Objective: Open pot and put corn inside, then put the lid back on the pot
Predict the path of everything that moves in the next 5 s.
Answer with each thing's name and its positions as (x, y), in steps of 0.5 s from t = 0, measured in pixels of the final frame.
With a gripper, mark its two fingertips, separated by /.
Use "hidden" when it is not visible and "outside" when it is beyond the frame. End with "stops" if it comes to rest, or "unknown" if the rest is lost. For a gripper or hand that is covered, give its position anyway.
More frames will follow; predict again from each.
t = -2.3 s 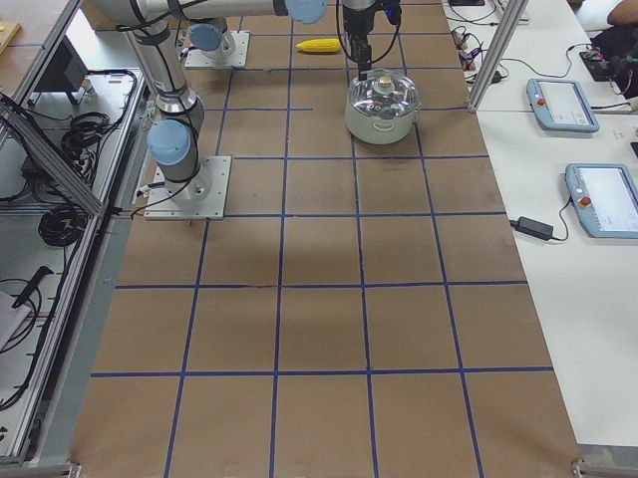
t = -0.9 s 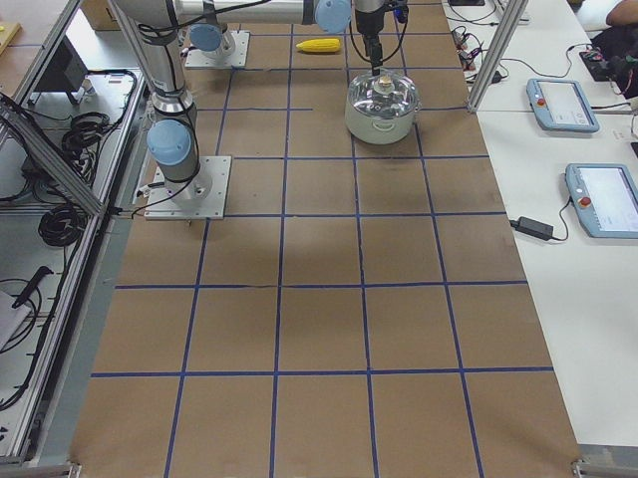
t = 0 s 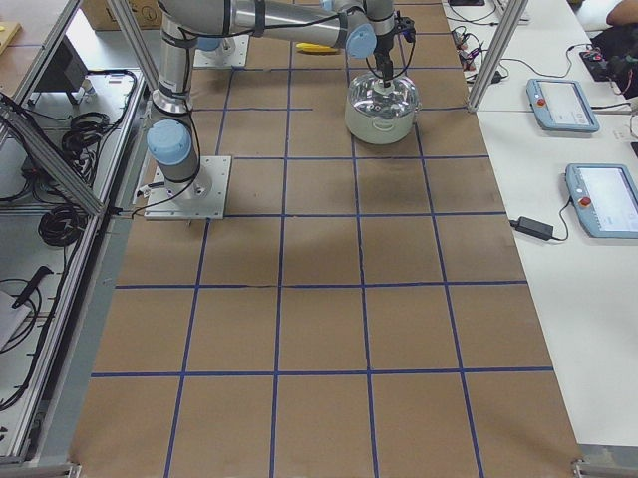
glass pot lid: (384, 94) (384, 94) (384, 94) (384, 92) (384, 88) (385, 84) (394, 83) (395, 89) (391, 99) (388, 109) (389, 113)
robot's left gripper: outside outside outside outside outside outside outside outside/(328, 5) (329, 23)/(329, 34) (330, 40)/(329, 50) (330, 44)/(330, 50)
robot's right gripper: (380, 71)/(387, 87) (383, 74)/(390, 91) (387, 76)/(393, 92) (387, 80)/(393, 93) (387, 84)/(391, 92) (389, 70)/(393, 78) (397, 62)/(403, 71) (402, 79)/(406, 91) (398, 86)/(402, 98) (396, 94)/(399, 107) (397, 98)/(400, 110)

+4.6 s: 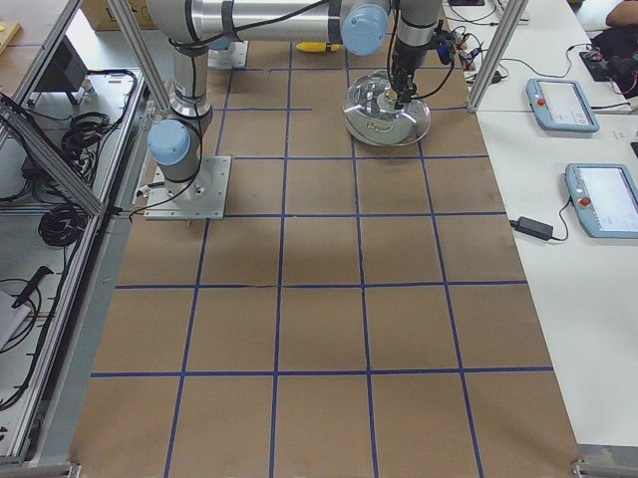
glass pot lid: (387, 112) (389, 113) (388, 108) (387, 103) (392, 104) (397, 106) (393, 96) (389, 86) (386, 79) stops
yellow corn cob: (318, 46) (321, 46) (344, 44) (367, 43) (380, 60) (390, 80) (387, 91) (385, 102) (383, 111) stops
robot's left gripper: (329, 43)/(329, 51) (332, 43)/(332, 48) (350, 35)/(351, 38) (381, 37)/(382, 41) (407, 62)/(409, 65) (407, 77)/(408, 82) (401, 71)/(404, 86) (398, 38)/(401, 52) (382, 4)/(382, 19) outside outside
robot's right gripper: (396, 96)/(399, 108) (397, 98)/(401, 110) (398, 97)/(401, 109) (396, 89)/(400, 101) (391, 86)/(395, 97) (404, 91)/(408, 101) (407, 81)/(412, 91) (398, 64)/(402, 74) (394, 66)/(398, 77) (401, 74)/(405, 86) (397, 69)/(402, 80)

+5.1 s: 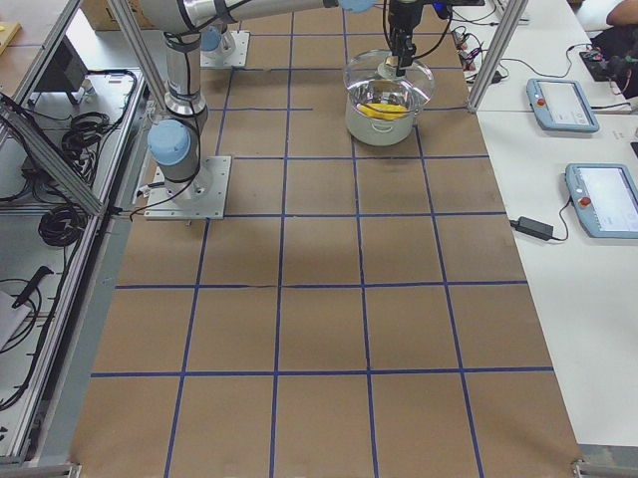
glass pot lid: (389, 80) (383, 67) (380, 71) (379, 77) (385, 81) (390, 85) (393, 88) (392, 91) stops
robot's right gripper: (397, 67)/(401, 78) (391, 52)/(396, 62) (384, 53)/(388, 63) (386, 67)/(390, 76) (390, 72)/(393, 81) (398, 73)/(402, 82) (397, 80)/(401, 88) stops

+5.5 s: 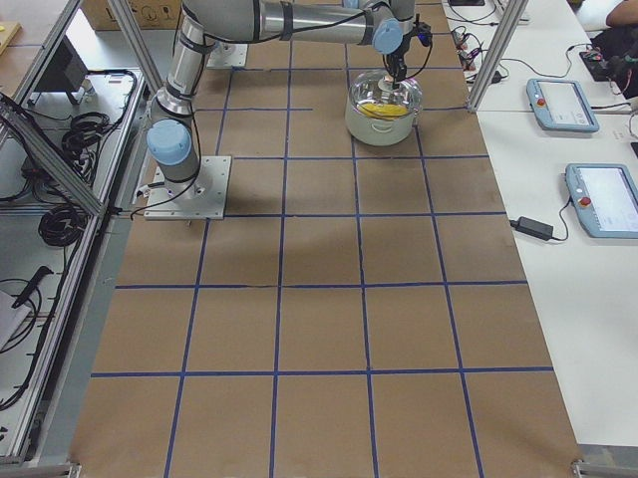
robot's right gripper: (392, 80)/(396, 88) (392, 82)/(395, 90) (391, 82)/(395, 90) (391, 82)/(395, 90) (391, 82)/(394, 90) (391, 82)/(394, 90) (389, 83)/(393, 91) (389, 83)/(392, 91) (388, 76)/(394, 91) (394, 60)/(401, 77) (394, 53)/(401, 71)

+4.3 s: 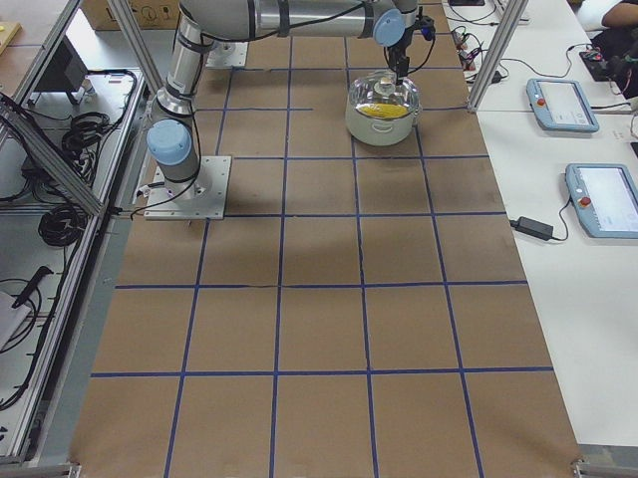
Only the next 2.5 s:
robot's right gripper: (392, 68)/(399, 84) (394, 52)/(401, 69) (389, 54)/(396, 72) (359, 48)/(365, 67) (334, 54)/(340, 74) (337, 60)/(342, 79)

